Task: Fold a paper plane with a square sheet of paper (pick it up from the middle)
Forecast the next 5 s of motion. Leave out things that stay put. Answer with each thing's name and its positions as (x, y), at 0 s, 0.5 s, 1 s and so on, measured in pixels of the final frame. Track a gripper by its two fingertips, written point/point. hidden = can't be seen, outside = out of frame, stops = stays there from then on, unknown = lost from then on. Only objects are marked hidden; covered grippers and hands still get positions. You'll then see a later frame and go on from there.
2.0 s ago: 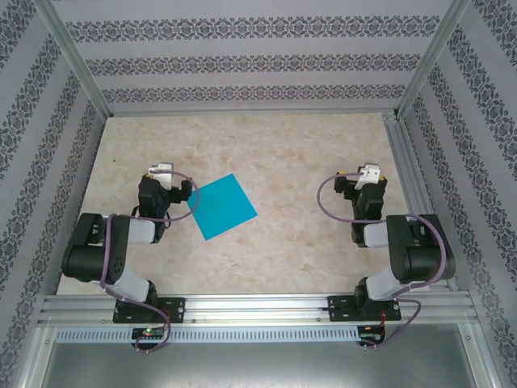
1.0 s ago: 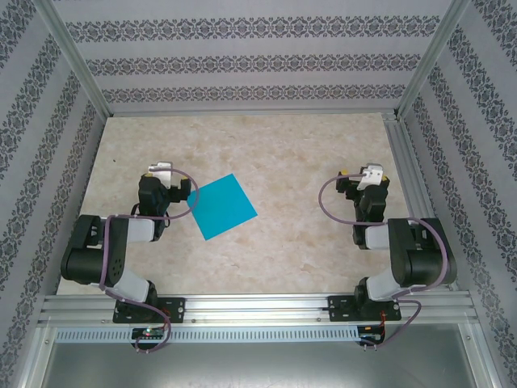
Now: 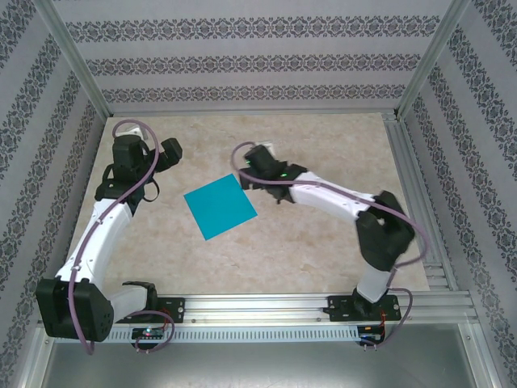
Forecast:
teal square paper sheet: (220, 205) (231, 204) (243, 202) (267, 202) (267, 202) (267, 202) (267, 202) (266, 202) (267, 203) (267, 202) (261, 200)
robot's left gripper: (148, 158)/(174, 145) (144, 168)/(171, 155) (142, 168)/(169, 155) (142, 169)/(169, 155) (142, 169)/(169, 156) (142, 170)/(169, 157) (143, 171)/(170, 158) (143, 171)/(170, 158) stops
robot's right gripper: (247, 176)/(275, 171) (225, 208)/(248, 193) (243, 202)/(266, 191) (283, 204)/(308, 196) (256, 196)/(281, 187) (256, 206)/(280, 196) (256, 208)/(278, 199) (256, 207)/(278, 198) (251, 201)/(274, 192) (252, 204)/(274, 195) (256, 202)/(266, 199)

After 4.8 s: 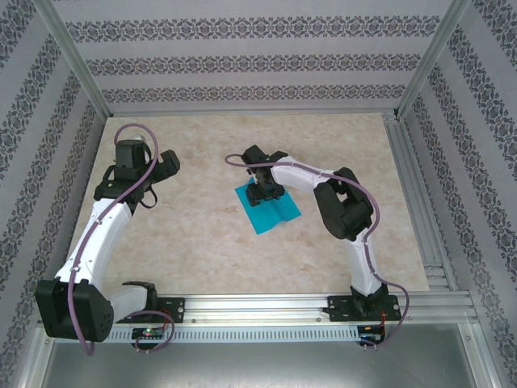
teal square paper sheet: (267, 201) (251, 198) (243, 198) (245, 202) (248, 205) stops
robot's left gripper: (144, 172)/(171, 160) (159, 181)/(184, 169) (201, 202)/(216, 195) (228, 206)/(234, 204) (231, 202)/(235, 201) (227, 199)/(232, 198) (227, 200)/(232, 198) (231, 202)/(236, 200) (235, 204)/(239, 203) stops
robot's right gripper: (256, 202)/(271, 196) (242, 191)/(248, 192) (240, 195)/(245, 197) (246, 199)/(251, 202) (248, 201)/(253, 203) stops

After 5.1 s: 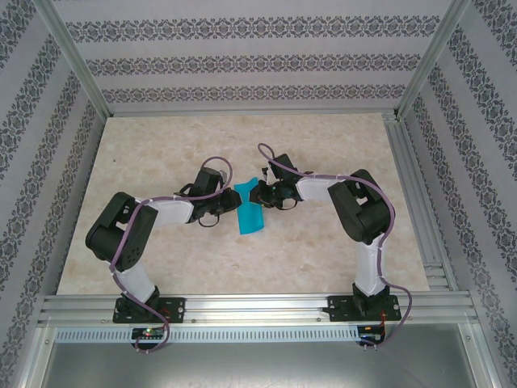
robot's right gripper: (251, 201)/(254, 203) (251, 201)/(255, 203) (251, 202)/(255, 203) (251, 202)/(255, 204) (251, 202)/(255, 204) (257, 194)/(269, 198) (255, 195)/(258, 196) (256, 203)/(259, 204) (258, 202)/(261, 203) (257, 215)/(259, 216) (259, 217)/(261, 217)

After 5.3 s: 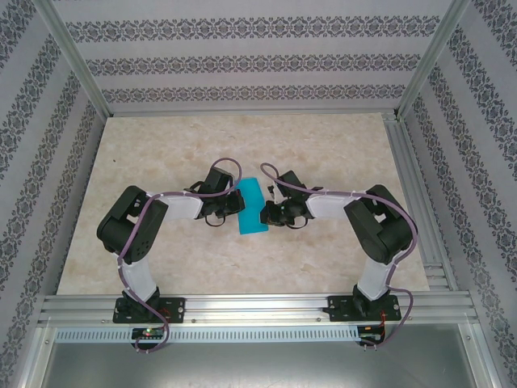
robot's left gripper: (242, 207)/(242, 207) (242, 207)/(242, 207) (242, 207)/(242, 207) (242, 207)/(242, 207) (242, 207)/(242, 207) (242, 207)/(242, 207) (242, 207)/(242, 207) (242, 207)/(242, 207) (241, 207)/(241, 207) (243, 204)/(244, 203) (254, 195)/(255, 194)
robot's right gripper: (261, 222)/(263, 222) (262, 229)/(264, 229) (256, 194)/(258, 195) (254, 193)/(256, 194) (253, 187)/(256, 188) (253, 184)/(255, 185) (255, 180)/(257, 181) (258, 189)/(260, 190) (257, 209)/(260, 210) stops

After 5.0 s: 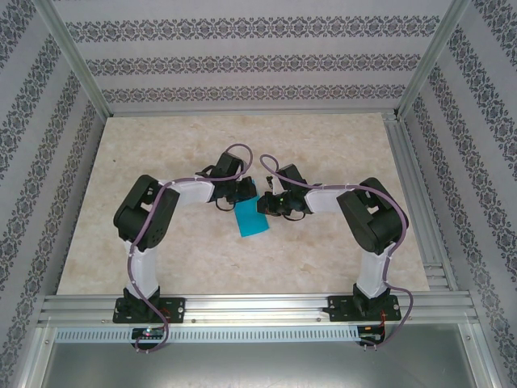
robot's left gripper: (254, 194)/(255, 194) (259, 192)/(260, 192) (258, 192)/(259, 192) (258, 192)/(259, 192) (258, 192)/(259, 192) (258, 192)/(259, 192) (258, 192)/(260, 191) (260, 198)/(262, 197) (258, 198)/(260, 197) (253, 189)/(256, 189) (248, 184)/(251, 183)
robot's right gripper: (256, 210)/(258, 211) (256, 210)/(258, 210) (256, 208)/(258, 209) (257, 216)/(260, 216) (262, 229)/(264, 230) (256, 209)/(259, 210) (259, 217)/(261, 218) stops

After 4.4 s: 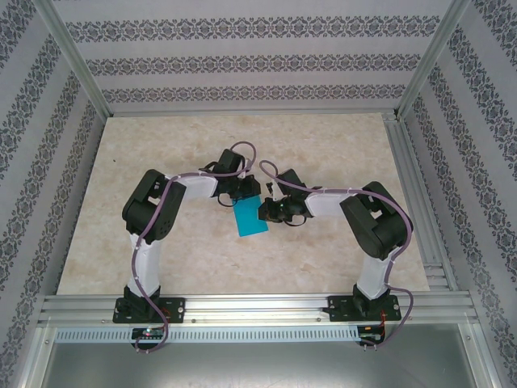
robot's left gripper: (256, 193)/(258, 192) (249, 184)/(251, 183) (233, 176)/(237, 174) (223, 204)/(227, 203) (249, 227)/(251, 226) (252, 231)/(253, 230) (251, 231)/(253, 230) (251, 231)/(253, 230) (251, 231)/(253, 230) (235, 222)/(247, 218) (214, 237)/(232, 230)
robot's right gripper: (259, 219)/(261, 220) (259, 219)/(261, 219) (245, 231)/(248, 232) (242, 204)/(245, 205) (255, 213)/(257, 213) (255, 214)/(257, 214) (256, 211)/(258, 212) (262, 199)/(263, 199) (269, 189)/(271, 189) (256, 195)/(261, 196) (255, 198)/(261, 199)

